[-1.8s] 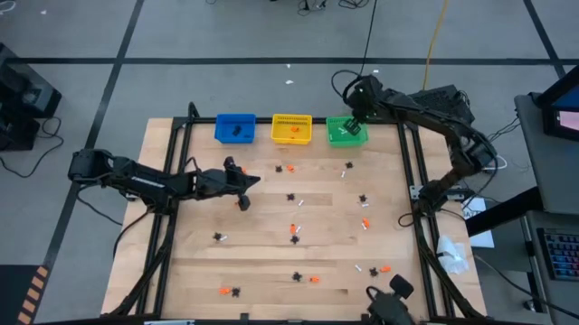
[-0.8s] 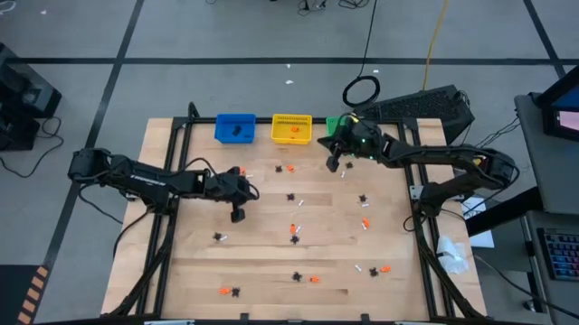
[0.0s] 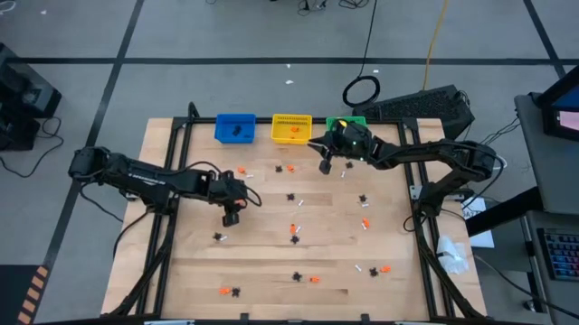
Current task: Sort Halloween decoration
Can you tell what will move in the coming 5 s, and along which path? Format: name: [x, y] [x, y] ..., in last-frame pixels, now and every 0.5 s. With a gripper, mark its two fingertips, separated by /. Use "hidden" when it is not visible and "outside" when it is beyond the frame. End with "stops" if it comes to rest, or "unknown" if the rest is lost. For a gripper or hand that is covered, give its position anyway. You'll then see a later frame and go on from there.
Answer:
orange toy pumpkin: [239, 203] [239, 203] hidden hidden hidden hidden [292, 134] stops
robot's left gripper: [243, 198]/[245, 206] [239, 196]/[240, 205] [249, 196]/[250, 197] [276, 149]/[276, 150] [288, 125]/[288, 125] [288, 129]/[290, 131] [288, 127]/[290, 130] [276, 154]/[277, 155] [277, 175]/[277, 175] [282, 169]/[283, 173] [281, 162]/[285, 168]

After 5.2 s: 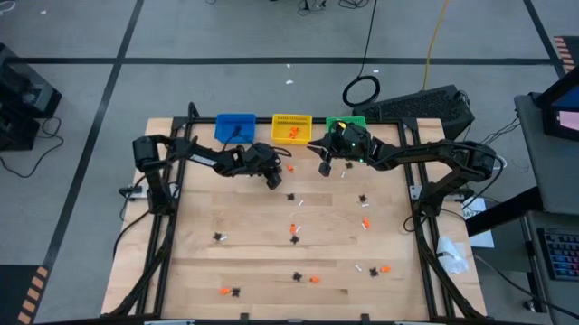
black toy spider: [279, 169] [279, 169] [278, 167] hidden hidden hidden hidden [242, 135] stops
robot's left gripper: [277, 163]/[281, 170] [278, 165]/[280, 170] [278, 165]/[278, 165] [256, 143]/[256, 143] [234, 129]/[234, 129] [235, 127]/[239, 130] [247, 129]/[248, 131] [259, 154]/[259, 155] [259, 163]/[259, 164] stops
robot's right gripper: [307, 146]/[308, 143] [307, 146]/[308, 143] [308, 146]/[308, 143] [308, 147]/[309, 144] [308, 147]/[309, 144] [308, 147]/[309, 144] [308, 147]/[309, 144] [308, 152]/[309, 150] [303, 181]/[304, 174] [303, 201]/[303, 192] [300, 208]/[298, 199]

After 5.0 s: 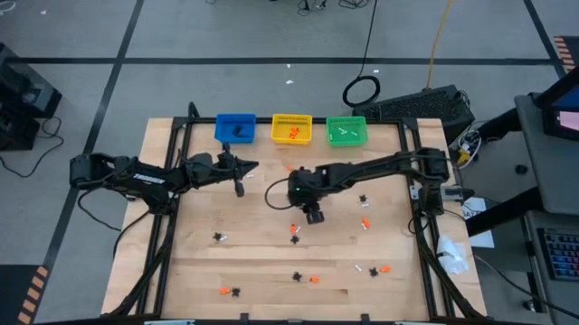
robot's right gripper: [300, 208]/[298, 199] [301, 210]/[298, 201] [302, 206]/[300, 200] [303, 205]/[302, 199] [306, 203]/[305, 201] [306, 201]/[306, 201] [310, 187]/[310, 187] [332, 135]/[332, 135] [338, 129]/[338, 129] stops

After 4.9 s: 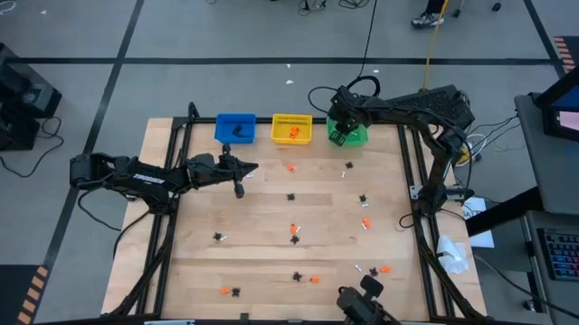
robot's left gripper: [258, 165]/[259, 166] [258, 166]/[258, 166] [259, 168]/[259, 169] [266, 180]/[266, 180] [254, 200]/[254, 201] [229, 229]/[229, 229] [219, 234]/[219, 241] [217, 229]/[217, 238] [218, 230]/[218, 237] [221, 234]/[221, 234] [238, 208]/[238, 208]
robot's right gripper: [339, 129]/[340, 127] [328, 129]/[328, 129] [324, 132]/[324, 132] [320, 147]/[320, 147] stops

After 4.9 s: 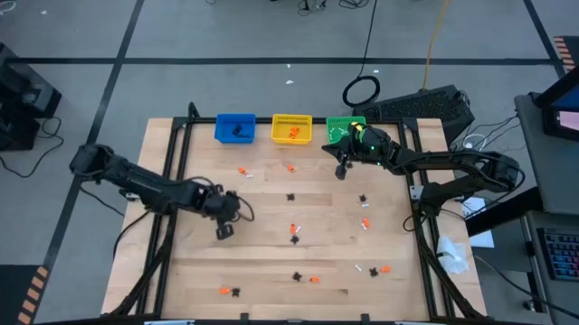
robot's left gripper: [235, 216]/[235, 216] [245, 159]/[245, 159] [234, 129]/[234, 130] [237, 131]/[238, 131] [237, 123]/[240, 125] [247, 133]/[247, 133] [257, 153]/[257, 153] [266, 176]/[266, 176] [271, 181]/[271, 181] [264, 182]/[264, 182] [260, 185]/[260, 185]
robot's right gripper: [322, 147]/[322, 147] [322, 147]/[322, 147] [322, 147]/[322, 147] [322, 147]/[322, 147] [322, 147]/[322, 147] [322, 147]/[322, 147] [322, 147]/[322, 147] [318, 150]/[318, 150] [315, 179]/[315, 179] [312, 205]/[313, 202] [310, 213]/[310, 205]

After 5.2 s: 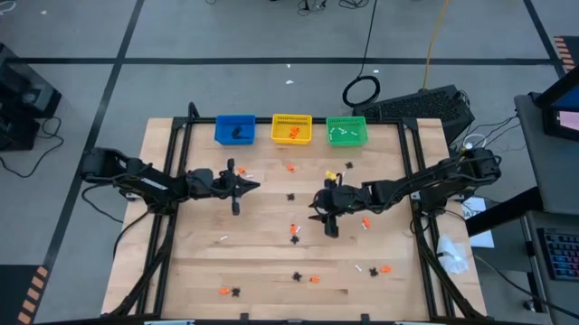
orange toy pumpkin: [292, 228] [292, 228] [292, 228] [292, 228] hidden hidden hidden hidden hidden [306, 125] [300, 128]
robot's right gripper: [309, 217]/[309, 208] [310, 229]/[309, 219] [311, 235]/[311, 225] [306, 238]/[305, 227] [296, 235]/[293, 223] [293, 233]/[290, 224] [291, 231]/[290, 224] [290, 221]/[288, 213] [295, 172]/[296, 165] [302, 127]/[306, 122] [299, 126]/[303, 121]

